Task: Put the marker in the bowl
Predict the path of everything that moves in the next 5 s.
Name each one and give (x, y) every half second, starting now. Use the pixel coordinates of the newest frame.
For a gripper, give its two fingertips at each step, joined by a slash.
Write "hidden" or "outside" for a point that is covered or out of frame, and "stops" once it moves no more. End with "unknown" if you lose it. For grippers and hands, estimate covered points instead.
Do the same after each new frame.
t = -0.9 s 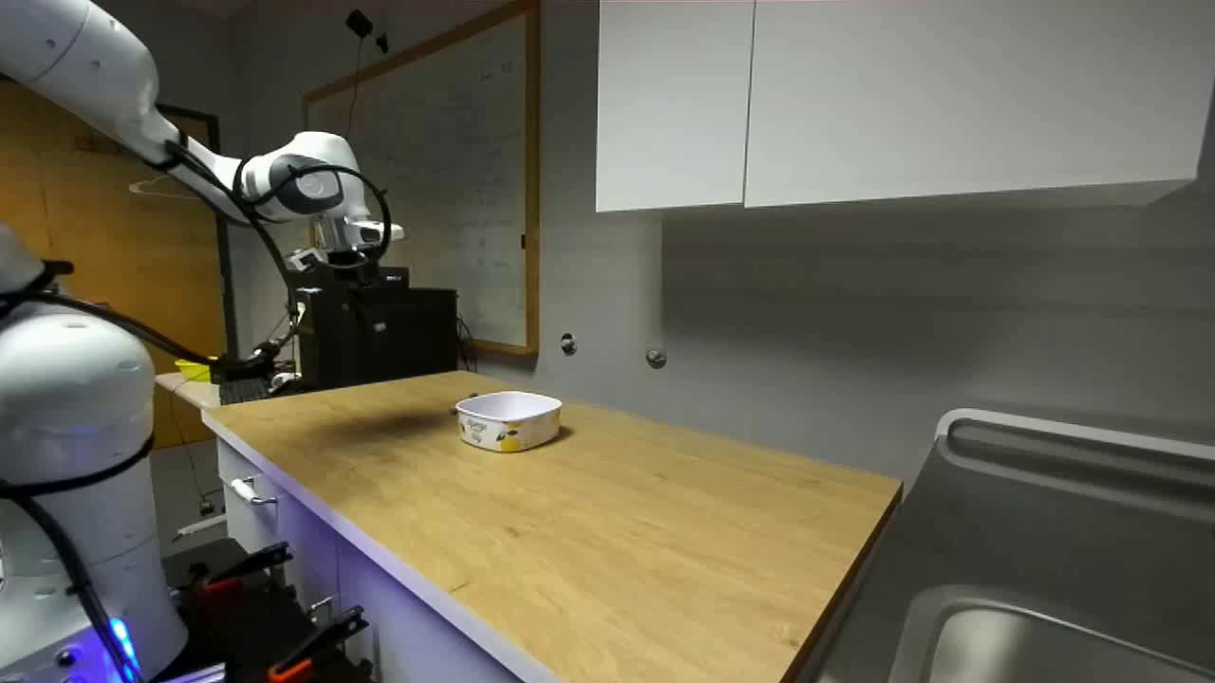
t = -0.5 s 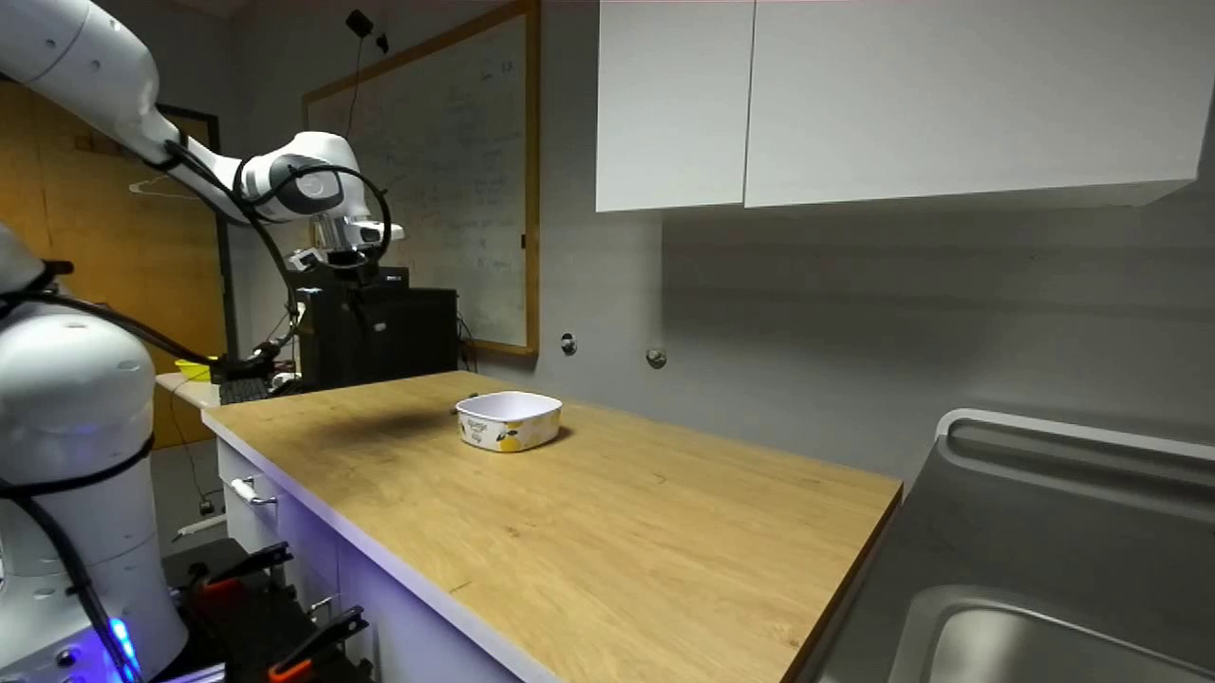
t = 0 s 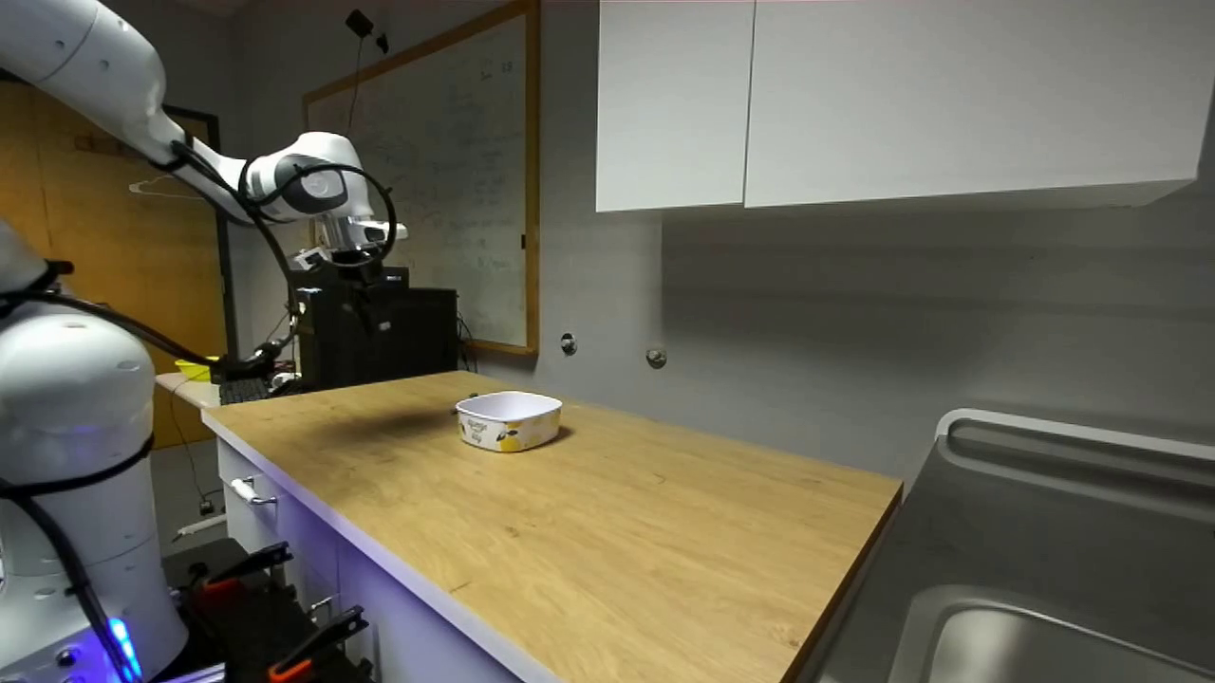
green marker: (465, 402) (465, 402) (465, 402) (465, 402) (465, 402) (465, 402) (465, 402) (459, 401) (451, 391) (451, 355) (466, 340)
gripper: (389, 339)/(375, 334) (413, 340)/(391, 342) (433, 360)/(406, 363) (452, 380)/(419, 379) (472, 390)/(435, 387) (468, 404)/(432, 400) (462, 407)/(431, 403) (454, 406)/(444, 405) (450, 399)/(443, 398) (451, 359)/(444, 358) (463, 342)/(456, 341)

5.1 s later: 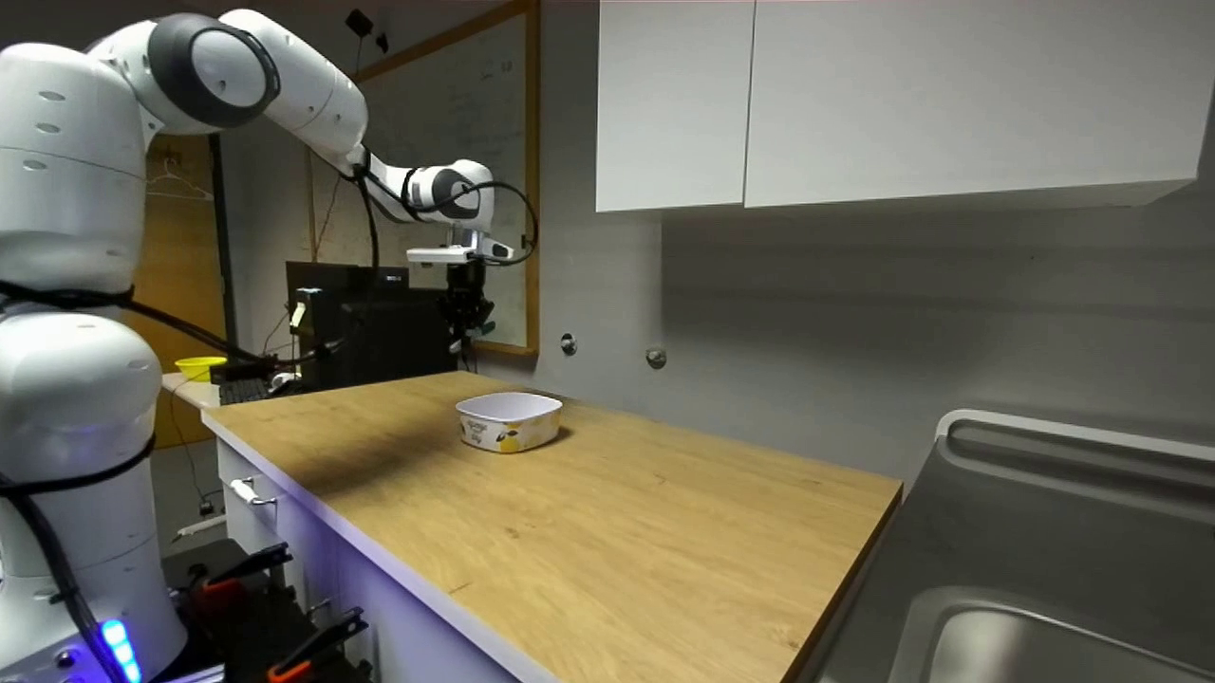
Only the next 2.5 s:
green marker: (471, 338) (482, 354) (475, 374) (476, 386) hidden hidden
gripper: (467, 344)/(460, 343) (473, 365)/(466, 364) (466, 381)/(459, 380) (466, 396)/(460, 394) (472, 396)/(464, 394) (482, 392)/(456, 387)

